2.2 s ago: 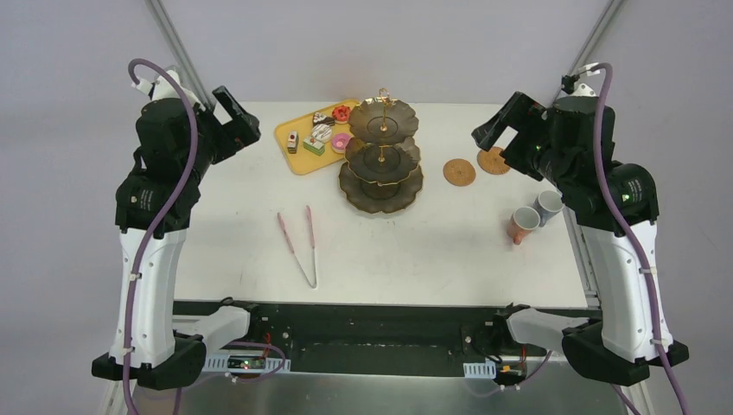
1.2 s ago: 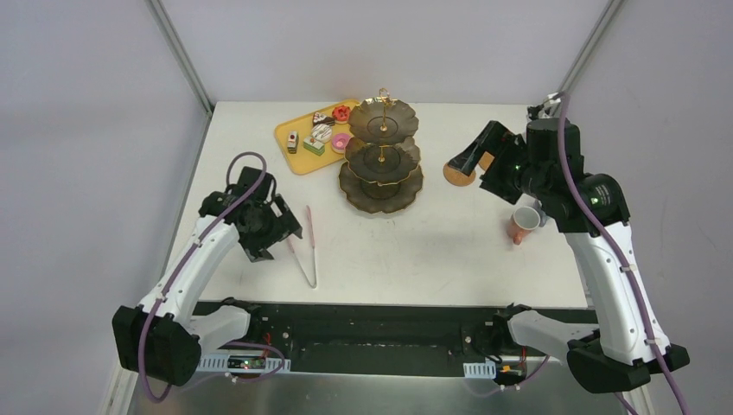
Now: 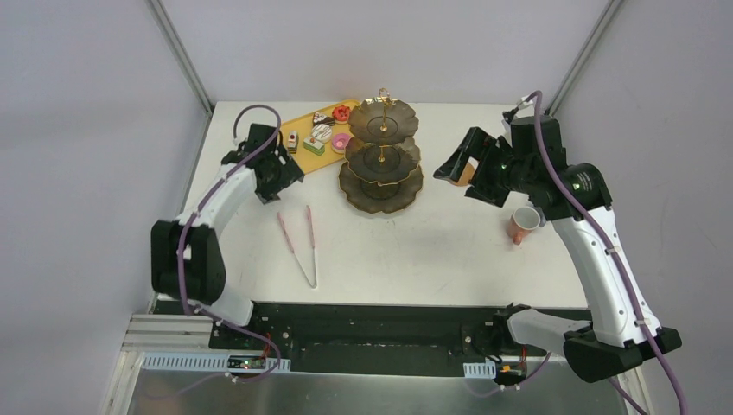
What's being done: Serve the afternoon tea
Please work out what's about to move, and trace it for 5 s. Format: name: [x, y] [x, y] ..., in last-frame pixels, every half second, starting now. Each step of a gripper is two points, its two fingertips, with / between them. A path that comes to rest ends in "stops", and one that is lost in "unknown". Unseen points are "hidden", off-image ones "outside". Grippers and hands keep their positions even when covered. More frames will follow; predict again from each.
yellow serving tray: [321, 136] [321, 136] [321, 136] [313, 148] [305, 159] [296, 167] [292, 172] stops
pink donut: [341, 143] [341, 143] [341, 143] [333, 153] [323, 163] [313, 173] stops
white striped donut: [321, 133] [321, 133] [321, 133] [311, 144] [302, 154] [291, 164] stops
red fruit tart: [341, 114] [341, 114] [341, 114] [333, 123] [324, 133] [314, 142] stops
chocolate cake wedge: [323, 119] [323, 119] [323, 119] [314, 129] [304, 139] [293, 148] [290, 152] stops
green cake slice: [314, 146] [314, 146] [314, 146] [304, 157] [293, 168] [282, 178] [278, 182] stops
small layered cake with cherry: [292, 142] hidden hidden hidden [272, 163] [260, 172] [257, 178] stops
round orange biscuit: hidden hidden hidden hidden [337, 144] [328, 153] stops
round orange biscuit: hidden hidden hidden hidden [344, 156] [335, 166] stops
robot's left gripper: [280, 196]/[301, 181] [310, 155]/[312, 154] [307, 165]/[309, 163] [285, 181]/[286, 180] [274, 196]/[274, 196] [261, 204]/[263, 203] [249, 199]/[281, 183] [285, 266]/[319, 258] [288, 263]/[320, 256] [290, 262]/[312, 258] [291, 261]/[312, 257]
robot's right gripper: [438, 173]/[467, 186] [436, 171]/[467, 185] [432, 156]/[463, 172] [431, 165]/[461, 181] [433, 173]/[462, 187] [433, 174]/[462, 188] [428, 178]/[455, 191] [418, 188]/[444, 201] [417, 204]/[443, 215] stops

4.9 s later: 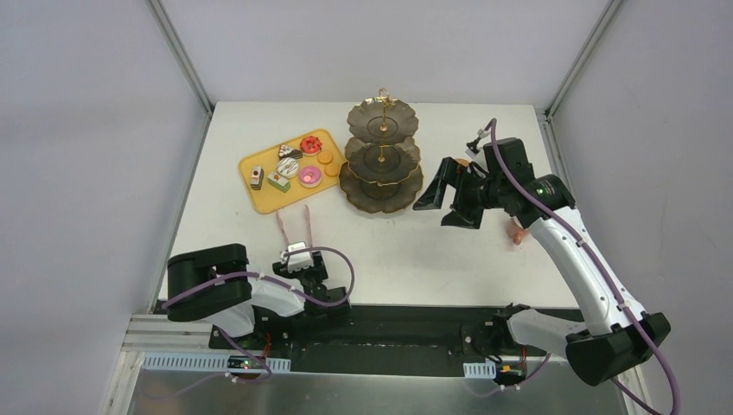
pink-tipped tongs: [301, 244] [301, 245] [303, 245] [311, 241] [327, 230] [319, 209] [309, 191] [300, 185] stops
robot's left gripper: [290, 262]/[312, 257] [295, 261]/[310, 257] [304, 261]/[317, 258] [310, 258]/[321, 256] [323, 242]/[335, 238] [319, 218]/[329, 213] [305, 199]/[315, 194] [294, 194]/[304, 189] [297, 194]/[309, 189] stops

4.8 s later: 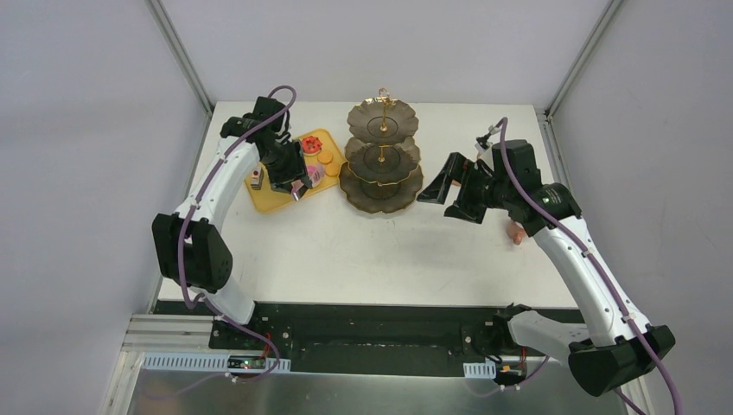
pink-tipped tongs: [304, 185] [302, 184] [304, 182] [303, 181] [303, 179] [304, 177] [304, 174] [302, 172] [307, 177] [322, 190] [334, 191]
pink donut: [313, 174] [311, 175] [312, 175] [311, 174] [311, 174] [311, 173] [310, 171] [309, 169] [318, 167] [338, 177] [348, 179]
robot's left gripper: [298, 191]/[311, 186] [294, 189]/[308, 185] [295, 190]/[309, 185] [296, 188]/[310, 184] [294, 185]/[308, 181] [295, 183]/[310, 179] [296, 179]/[309, 175] [297, 178]/[307, 175] [293, 178]/[303, 177] [321, 202]/[331, 204] [327, 193]/[337, 195]

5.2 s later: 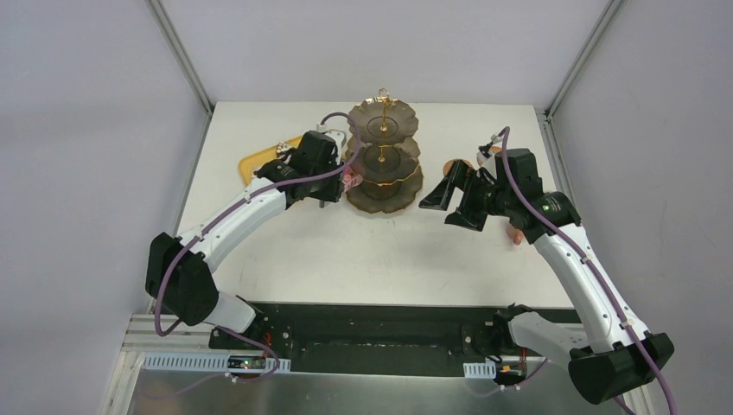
pink-tipped tongs: [338, 189] [342, 185] [346, 182] [347, 181] [348, 181] [343, 180] [321, 186] [278, 167] [280, 165] stops
pink donut: [350, 177] [355, 173] [358, 170] [361, 168] stops
robot's left gripper: [330, 191]/[339, 193] [338, 189]/[347, 192] [337, 185]/[348, 188] [337, 182]/[349, 186] [336, 182]/[350, 187] [334, 179]/[347, 183] [307, 192]/[321, 194] [273, 178]/[289, 177] [268, 162]/[283, 162] stops

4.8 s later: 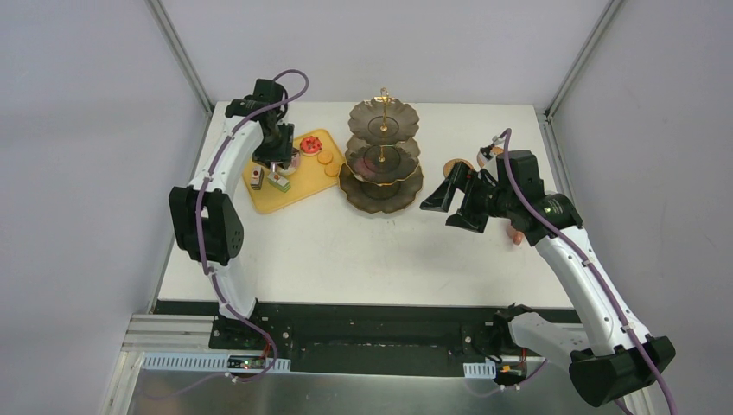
pink-tipped tongs: [284, 165] [285, 166] [285, 166] [296, 166] [324, 184] [363, 215] [390, 217] [395, 210] [395, 206] stops
white striped donut: [287, 166] [287, 166] [288, 165] [303, 162] [335, 174] [377, 199] [401, 197] hidden hidden hidden hidden
robot's left gripper: [272, 166]/[286, 166] [273, 167]/[287, 167] [275, 168]/[287, 168] [276, 164]/[287, 164] [318, 203]/[329, 204] [350, 221]/[361, 222] [380, 220]/[391, 223] [391, 212]/[401, 215] stops

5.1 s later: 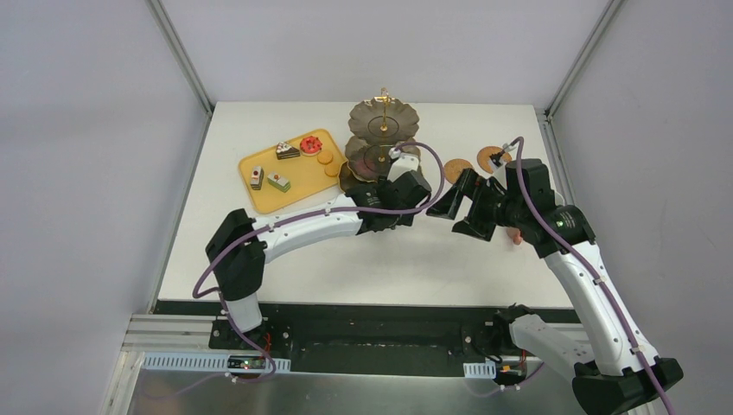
pink-tipped tongs: [392, 204] [365, 207] [337, 214] [316, 236] [326, 237] [329, 237] [330, 237] [331, 237] [331, 237] [330, 227] [330, 218]
robot's left gripper: [391, 208]/[405, 211] [379, 213]/[393, 217] [314, 209]/[331, 210] [287, 171]/[303, 169] [300, 234]/[321, 229] [314, 247]/[347, 245] [321, 247]/[349, 248] [321, 245]/[345, 245] [326, 245]/[342, 245] [323, 243]/[337, 244] [308, 222]/[322, 221]

